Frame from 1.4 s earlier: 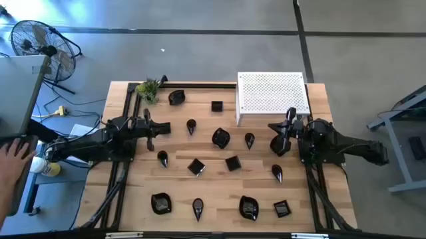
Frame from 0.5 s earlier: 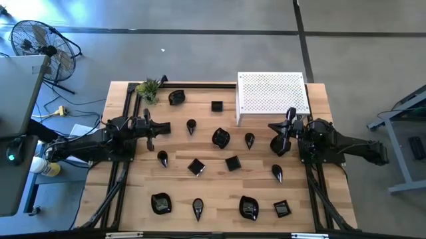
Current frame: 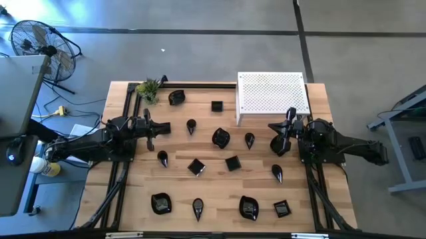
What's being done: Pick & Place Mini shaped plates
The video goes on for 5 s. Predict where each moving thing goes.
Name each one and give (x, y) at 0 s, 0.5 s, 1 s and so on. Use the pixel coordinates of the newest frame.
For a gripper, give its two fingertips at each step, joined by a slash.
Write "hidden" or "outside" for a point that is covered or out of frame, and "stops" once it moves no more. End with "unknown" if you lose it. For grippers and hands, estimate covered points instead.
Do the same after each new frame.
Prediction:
robot's right gripper: (268, 125)/(268, 125) (268, 125)/(268, 125) (268, 125)/(268, 125) (270, 120)/(270, 120) (256, 132)/(256, 132) (254, 141)/(257, 140) (253, 139)/(256, 139) (252, 139)/(253, 139) (250, 138)/(250, 138) (254, 142)/(256, 141) (252, 143)/(253, 142)

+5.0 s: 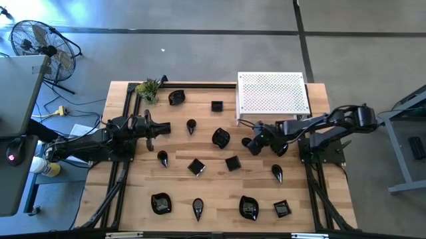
black teardrop-shaped mini plate: (247, 143) (255, 125) (262, 107) (268, 94) (272, 87) stops
robot's right gripper: (252, 143)/(253, 142) (250, 143)/(250, 143) (252, 128)/(252, 128) (279, 89)/(279, 89) (276, 90)/(276, 90) (277, 90)/(277, 90) (278, 91)/(278, 92) (273, 90)/(275, 92) (277, 89)/(279, 90) (271, 87)/(271, 87) (249, 102)/(249, 102)

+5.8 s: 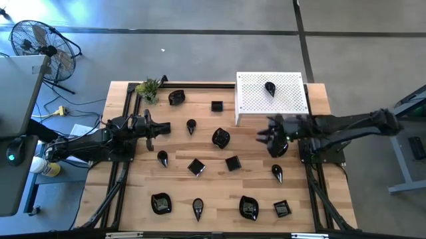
black leaf-shaped mini plate: (279, 145) (279, 145) (279, 145) (279, 145) (276, 143) (264, 121) (254, 97) (251, 87) stops
robot's right gripper: (256, 140)/(258, 135) (272, 147)/(277, 144) (272, 150)/(277, 148) (273, 151)/(275, 150) (267, 151)/(268, 151) (245, 134)/(245, 134) (248, 97)/(248, 96) (249, 88)/(250, 88) (251, 93)/(251, 93) (250, 94)/(251, 92) (248, 92)/(251, 88)

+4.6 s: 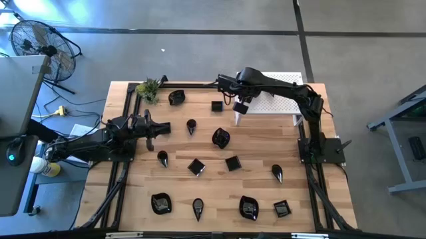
robot's left gripper: (169, 127)/(169, 127) (169, 127)/(169, 127) (169, 127)/(169, 127) (169, 127)/(169, 127) (169, 127)/(169, 127) (169, 125)/(169, 126) (167, 116)/(167, 116) (166, 117)/(168, 118) (157, 123)/(162, 124) (155, 127)/(161, 127) (157, 130)/(162, 130)
robot's right gripper: (250, 95)/(251, 92) (247, 93)/(249, 89) (238, 113)/(239, 113) (242, 131)/(242, 131) (247, 133)/(247, 132) stops

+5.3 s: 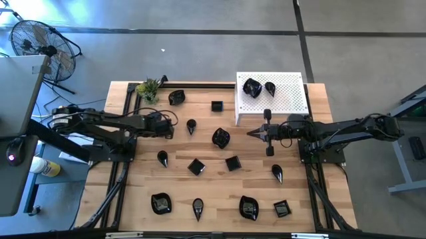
black square mini plate: (164, 128) (166, 125) (178, 129) (193, 124) (208, 123) (221, 127) (226, 132) stops
robot's left gripper: (159, 130)/(161, 130) (166, 129)/(166, 129) (176, 127)/(176, 127) (188, 121)/(188, 121) (205, 120)/(205, 120) (219, 125)/(219, 125) (223, 128)/(223, 128) stops
robot's right gripper: (247, 134)/(247, 134) (247, 133)/(247, 133) (247, 133)/(247, 133) (246, 132)/(246, 132) (240, 126)/(241, 125) (232, 128)/(234, 122) (229, 129)/(230, 126) stops

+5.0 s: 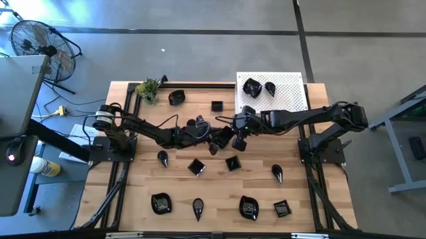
black square mini plate: (228, 133) (227, 132) (242, 124) (266, 111) (284, 98) (289, 89) stops
robot's left gripper: (224, 130)/(224, 131) (218, 132)/(219, 137) (209, 127)/(209, 127) (202, 123)/(202, 123) (202, 123)/(202, 124) (202, 127)/(202, 127) (202, 127)/(202, 127) stops
robot's right gripper: (232, 128)/(232, 128) (231, 127)/(231, 127) (234, 127)/(234, 127) (264, 110)/(264, 110) (296, 97)/(296, 97) (296, 88)/(296, 88) (295, 88)/(295, 88) (293, 89)/(293, 89) (293, 90)/(293, 90) (293, 90)/(296, 89) (284, 96)/(288, 93)

